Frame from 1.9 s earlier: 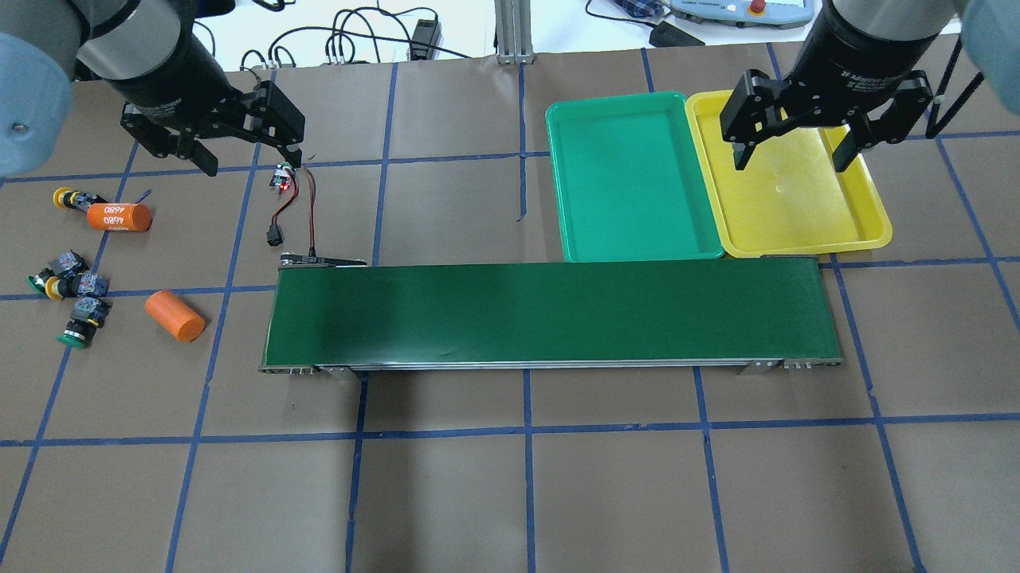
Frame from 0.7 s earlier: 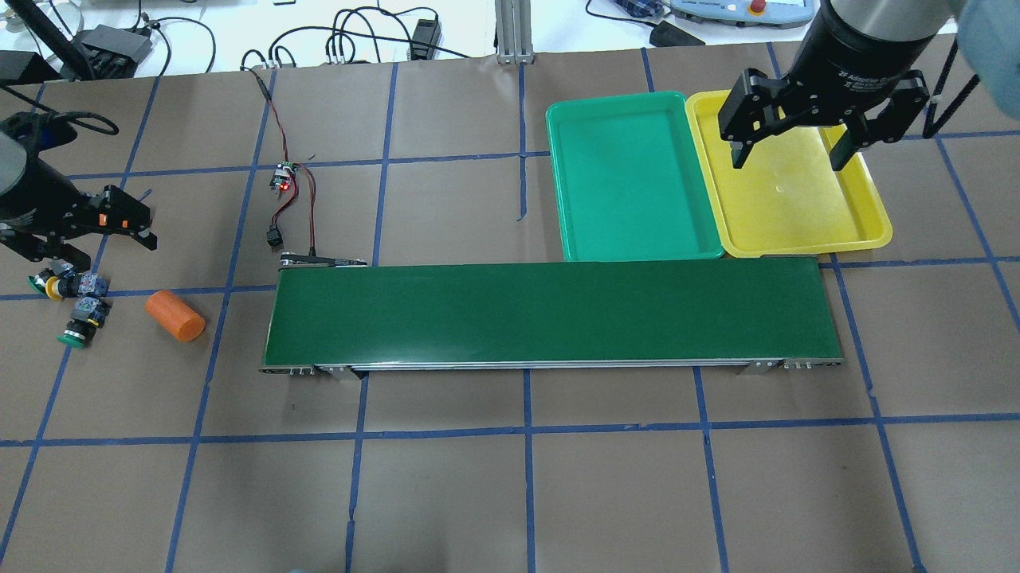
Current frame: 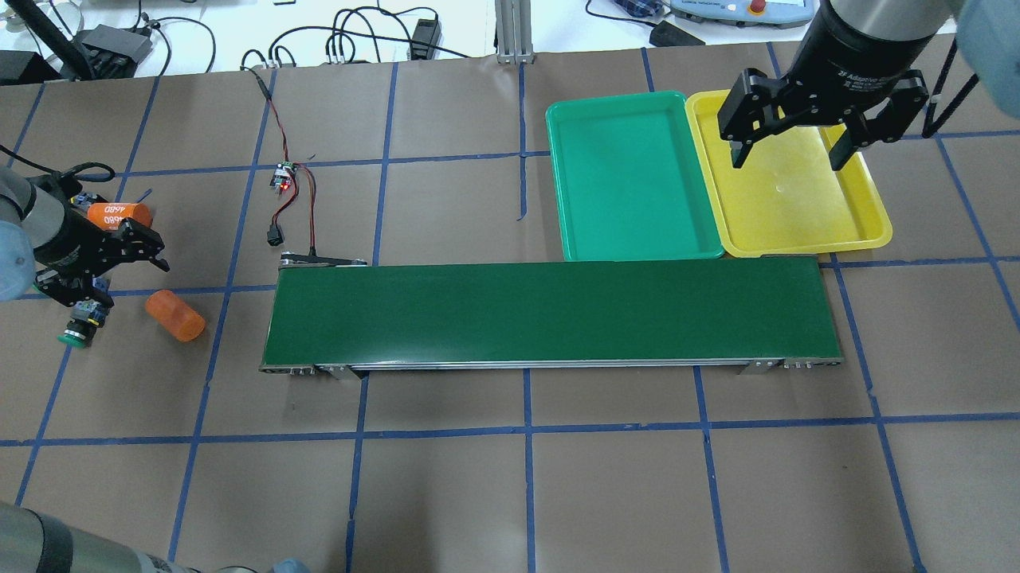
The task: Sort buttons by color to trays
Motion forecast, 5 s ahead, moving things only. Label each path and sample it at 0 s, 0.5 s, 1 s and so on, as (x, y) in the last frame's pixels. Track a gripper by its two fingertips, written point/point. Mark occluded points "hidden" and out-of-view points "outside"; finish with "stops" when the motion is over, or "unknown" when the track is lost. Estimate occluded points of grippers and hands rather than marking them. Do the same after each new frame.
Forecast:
plain orange cylinder: (175, 315) (175, 315) (180, 313) (236, 309) (292, 305) (345, 301) (353, 299) (362, 298) (374, 299) (385, 299) (398, 300)
robot's left gripper: (113, 302)/(164, 270) (145, 325)/(191, 294) (161, 315)/(187, 298) (207, 283)/(234, 262) (295, 291)/(313, 263) (325, 316)/(341, 288) (296, 292)/(326, 244) (152, 286)/(205, 247) (64, 273)/(121, 264) (53, 244)/(92, 267) (81, 212)/(103, 252)

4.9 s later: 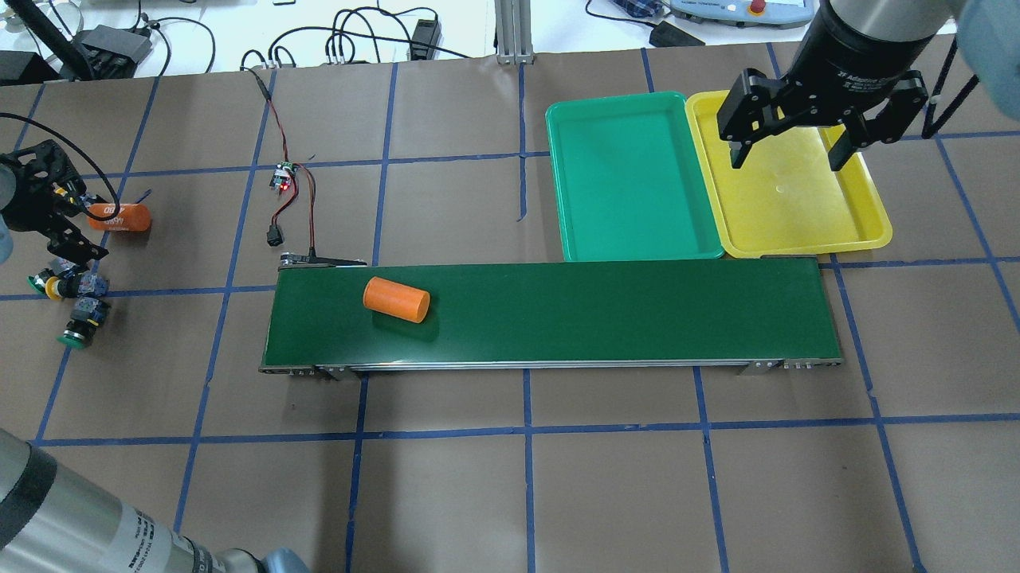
plain orange cylinder: (397, 299) (407, 301) (419, 304) (431, 304) (443, 304) (455, 304) (467, 304) (479, 304) (491, 303) (503, 302) (515, 302)
orange cylinder labeled 4680: (120, 216) (120, 216) (120, 216) (121, 211) (134, 211) (201, 238) (267, 264) (326, 289) (342, 302) (356, 312) (367, 312)
robot's left gripper: (75, 215)/(99, 254) (99, 198)/(113, 242) (103, 189)/(115, 232) (121, 199)/(131, 231) (132, 201)/(138, 223) (206, 210)/(212, 235) (276, 245)/(282, 276) (330, 277)/(336, 310) (345, 292)/(350, 325) (284, 230)/(304, 286) (149, 223)/(185, 262)

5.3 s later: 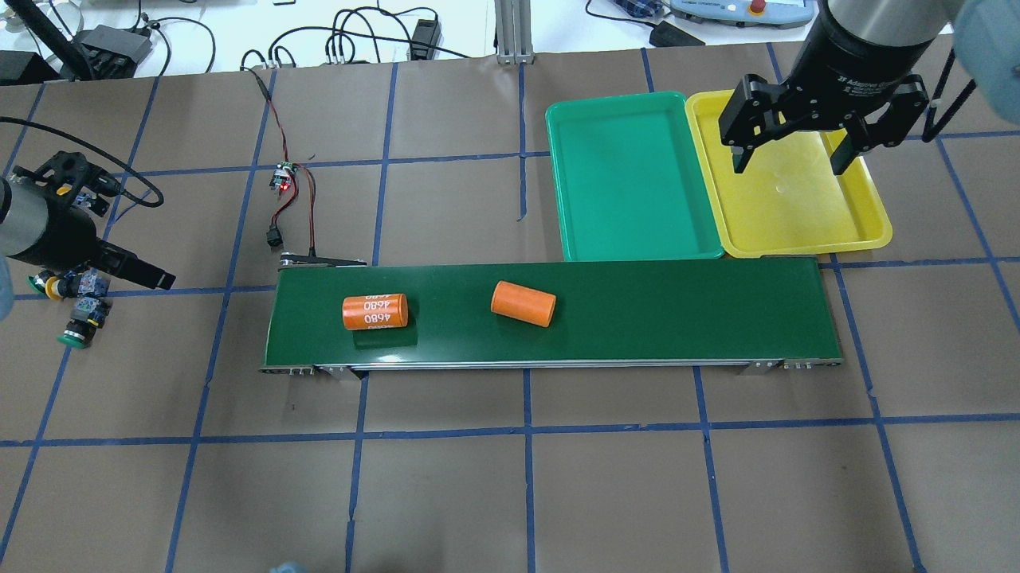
plain orange cylinder: (523, 302) (534, 302) (546, 302) (558, 302) (569, 302) (580, 302) (591, 302) (603, 302) (614, 302) (625, 302) (636, 302)
orange cylinder labeled 4680: (375, 312) (386, 311) (398, 310) (409, 306) (420, 306) (432, 306) (443, 306) (453, 306) (464, 306) (475, 306) (486, 306)
green push button: (83, 323) (83, 323) (83, 323) (83, 323) (92, 310) (131, 276) (226, 247) (307, 251) (358, 279) (379, 296) (392, 307)
robot's left gripper: (126, 260)/(170, 281) (95, 293)/(145, 295) (60, 303)/(113, 301) (65, 316)/(116, 313) (88, 314)/(115, 314) (138, 271)/(161, 277) (223, 236)/(244, 249) (320, 242)/(336, 262) (369, 271)/(380, 294) (382, 290)/(397, 321) (354, 254)/(382, 301)
robot's right gripper: (740, 166)/(831, 168) (740, 165)/(831, 168) (740, 165)/(831, 168) (740, 165)/(831, 167) (740, 165)/(831, 167) (740, 164)/(831, 167) (739, 175)/(827, 174) (740, 223)/(820, 208) (739, 261)/(811, 239) (730, 284)/(789, 252) (716, 291)/(769, 258)

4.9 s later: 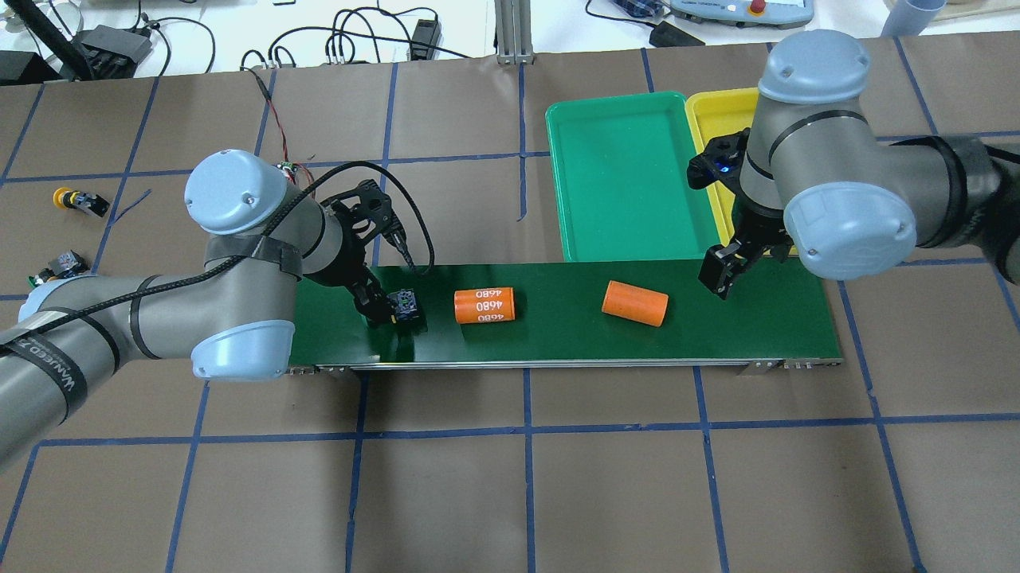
plain orange cylinder: (634, 302) (645, 302) (656, 302) (668, 302) (679, 302) (690, 302) (701, 301) (713, 301) (726, 301) (737, 301) (748, 301)
orange cylinder labeled 4680: (484, 306) (495, 305) (506, 304) (517, 304) (528, 304) (540, 304) (551, 304) (563, 303) (574, 302) (586, 302) (598, 302)
green push button: (390, 307) (401, 307) (412, 307) (422, 307) (434, 307) (444, 307) (456, 307) (467, 306) (479, 306) (490, 306) (502, 306)
robot's left gripper: (361, 258)/(389, 306) (264, 225)/(287, 272) (167, 257)/(179, 304) (99, 292)/(113, 337) (57, 313)/(66, 359) (56, 308)/(65, 354) (79, 293)/(87, 340) (81, 284)/(89, 331) (75, 281)/(83, 329) (85, 285)/(91, 332) (76, 284)/(75, 334)
robot's right gripper: (721, 292)/(775, 259) (702, 296)/(740, 253) (714, 317)/(721, 259) (717, 319)/(715, 260) (714, 316)/(718, 257) stops

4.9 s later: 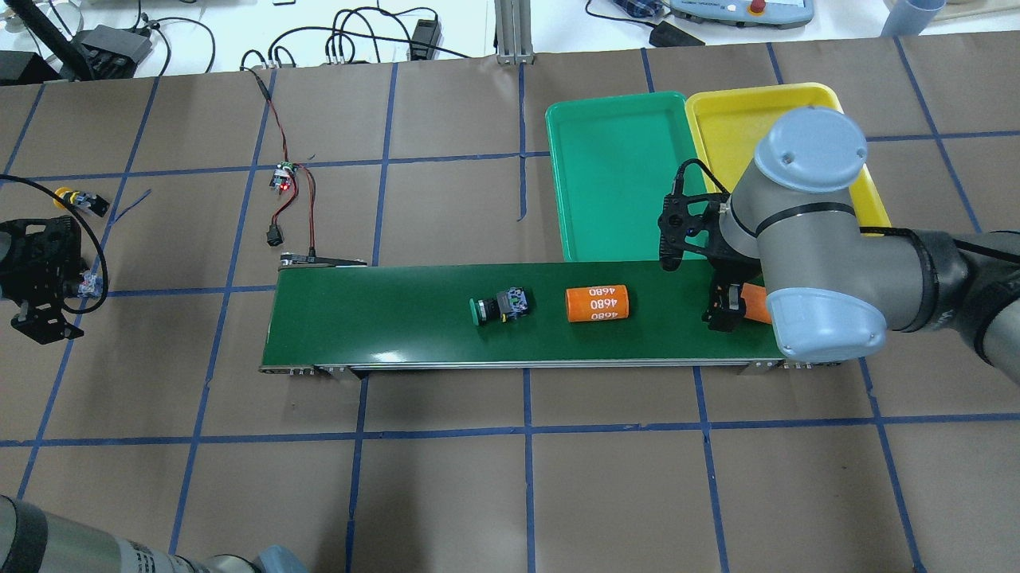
plain orange cylinder: (746, 301) (759, 299) (771, 298) (781, 298) (790, 298) hidden hidden hidden hidden hidden (902, 342)
orange cylinder labeled 4680: (596, 302) (608, 302) (619, 302) (631, 302) (643, 302) (654, 302) (664, 302) (677, 302) (689, 302) (701, 301) (708, 301)
green push button: (500, 306) (511, 306) (522, 306) (534, 306) (544, 306) (555, 306) (566, 306) (578, 304) (590, 304) (602, 304) (614, 304)
yellow push button: (76, 286) (76, 286) (76, 286) (76, 286) (80, 280) (108, 264) (230, 281) (291, 293) (325, 298) (343, 299) (359, 299)
robot's left gripper: (77, 284)/(76, 333) (76, 272)/(72, 321) (86, 258)/(83, 306) (100, 266)/(97, 309) (101, 275)/(99, 296) (139, 255)/(137, 276) (260, 269)/(260, 292) (321, 285)/(324, 307) (337, 260)/(348, 302) (229, 222)/(252, 268) (119, 228)/(153, 261)
robot's right gripper: (709, 316)/(713, 257) (709, 316)/(713, 257) (709, 316)/(713, 257) (709, 316)/(712, 257) (708, 317)/(712, 258) (698, 311)/(700, 253) (693, 309)/(694, 250) (681, 316)/(682, 257) (679, 317)/(679, 258) (679, 317)/(679, 258) (669, 320)/(668, 262)

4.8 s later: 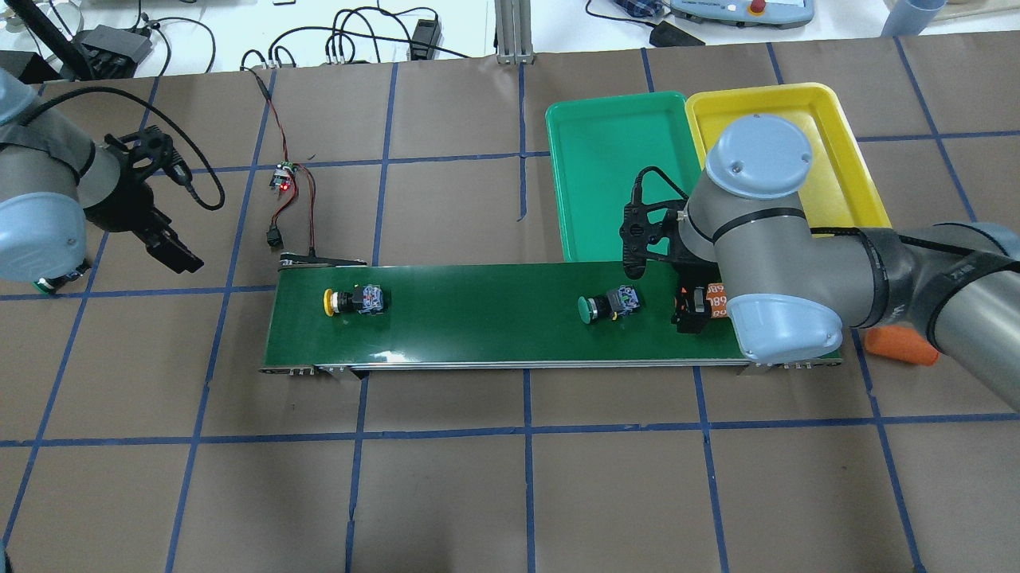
orange cylinder labeled 4680: (708, 301) hidden hidden hidden hidden (770, 298) hidden hidden hidden hidden hidden
green push button: (609, 304) (620, 304) (633, 302) (639, 279) (655, 235) (666, 207) hidden hidden hidden hidden hidden
yellow push button: (354, 299) (365, 299) (377, 299) (389, 299) (401, 299) (414, 299) (426, 298) (438, 298) (450, 298) (462, 298) (474, 298)
green push button: (61, 272) (61, 272) (61, 272) (61, 272) (58, 273) (78, 270) (144, 257) (209, 245) (295, 279) (346, 302) (361, 306)
robot's left gripper: (167, 226)/(196, 265) (66, 227)/(103, 254) (53, 220)/(93, 241) (51, 243)/(93, 257) (38, 256)/(79, 269) (44, 263)/(65, 271) (50, 242)/(71, 250) (190, 224)/(205, 242) (318, 282)/(329, 308) (338, 281)/(351, 316) (203, 236)/(236, 276)
robot's right gripper: (677, 318)/(677, 259) (652, 327)/(648, 269) (645, 323)/(640, 274) (646, 295)/(642, 270) (650, 238)/(647, 214) (669, 224)/(667, 190) (679, 243)/(675, 188) (670, 303)/(663, 245) (663, 330)/(653, 273) (683, 341)/(673, 285) (691, 342)/(685, 285)

